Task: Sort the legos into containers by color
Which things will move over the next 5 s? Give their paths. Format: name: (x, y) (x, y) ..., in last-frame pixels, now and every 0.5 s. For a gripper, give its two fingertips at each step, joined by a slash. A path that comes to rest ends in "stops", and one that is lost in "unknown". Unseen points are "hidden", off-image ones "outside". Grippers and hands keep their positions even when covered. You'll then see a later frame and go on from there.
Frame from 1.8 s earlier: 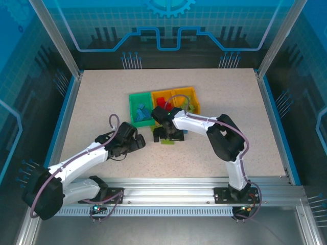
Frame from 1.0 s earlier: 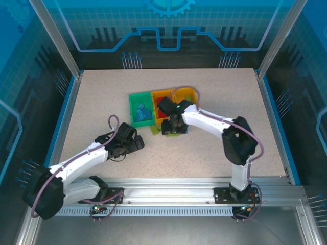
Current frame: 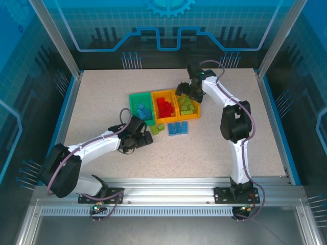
small lime green brick: (161, 127) hidden hidden hidden hidden hidden hidden hidden (188, 99) stops
robot's left gripper: (131, 146)/(148, 140) (128, 143)/(144, 136) (118, 149)/(133, 140) (117, 151)/(133, 142) (117, 151)/(133, 141) (117, 151)/(133, 141) (119, 151)/(134, 142) stops
robot's right gripper: (179, 96)/(193, 100) (166, 116)/(179, 114) (155, 130)/(167, 125) (157, 129)/(166, 125) (158, 128)/(164, 126) (160, 128)/(165, 126) (186, 103)/(191, 103) (184, 100)/(194, 100) (167, 118)/(180, 114) (152, 136)/(163, 131) (151, 133)/(158, 129)

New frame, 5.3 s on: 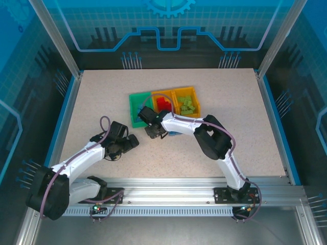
blue brick: (171, 129) hidden hidden (171, 129) (171, 129) (171, 129) hidden (170, 130) (165, 134) stops
robot's left gripper: (119, 153)/(134, 143) (119, 153)/(134, 143) (119, 152)/(134, 143) (132, 149)/(149, 142) (144, 143)/(160, 139) (156, 136)/(173, 132) (161, 135)/(174, 132) (163, 134)/(171, 132) (157, 137)/(165, 135) stops
robot's right gripper: (153, 133)/(158, 131) (154, 145)/(158, 143) (173, 118)/(177, 118) (184, 100)/(189, 100) (183, 101)/(196, 101) (199, 105)/(211, 106) (203, 114)/(216, 115) (204, 116)/(217, 117) (205, 117)/(217, 118) stops

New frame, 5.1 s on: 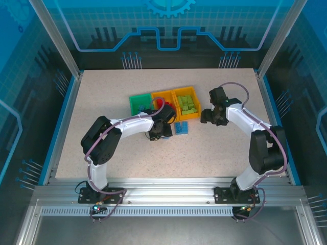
blue brick: (166, 133) (166, 133) (166, 133) (166, 133) hidden hidden hidden (147, 110) stops
blue brick: (178, 128) (178, 128) (178, 128) (178, 128) (178, 128) (178, 128) (178, 128) (178, 128) (176, 129) (170, 130) hidden
robot's left gripper: (156, 137)/(167, 135) (158, 135)/(168, 132) (159, 135)/(170, 133) (162, 136)/(167, 135) (157, 121)/(162, 120) (136, 110)/(141, 108) (137, 111)/(147, 108) (131, 113)/(147, 107) (126, 119)/(142, 112) (118, 127)/(133, 118) (115, 138)/(131, 129)
robot's right gripper: (205, 120)/(217, 121) (205, 120)/(217, 122) (204, 120)/(217, 122) (204, 122)/(217, 124) (192, 128)/(205, 128) (177, 128)/(190, 128) (170, 127)/(182, 125) (172, 128)/(181, 126) (172, 131)/(180, 128) (168, 131)/(172, 130) (141, 108)/(146, 107)

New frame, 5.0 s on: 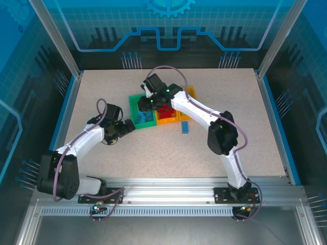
blue brick: (184, 128) (184, 128) (184, 128) (184, 128) (186, 128) hidden (142, 113) (142, 116) stops
robot's left gripper: (115, 138)/(131, 129) (115, 140)/(130, 131) (116, 140)/(131, 131) (115, 141)/(130, 132) (115, 142)/(130, 133) (113, 143)/(129, 134) (113, 144)/(128, 135) (111, 144)/(126, 135) (102, 125)/(120, 121) (103, 117)/(121, 116) (105, 115)/(122, 115)
robot's right gripper: (141, 108)/(146, 107) (138, 110)/(151, 109) (181, 121)/(193, 119) (183, 129)/(194, 127) (184, 131)/(189, 130) (156, 118)/(160, 117) (138, 113)/(145, 111) (142, 112)/(156, 109) (210, 122)/(228, 119) (213, 117)/(231, 115) (212, 115)/(230, 113)

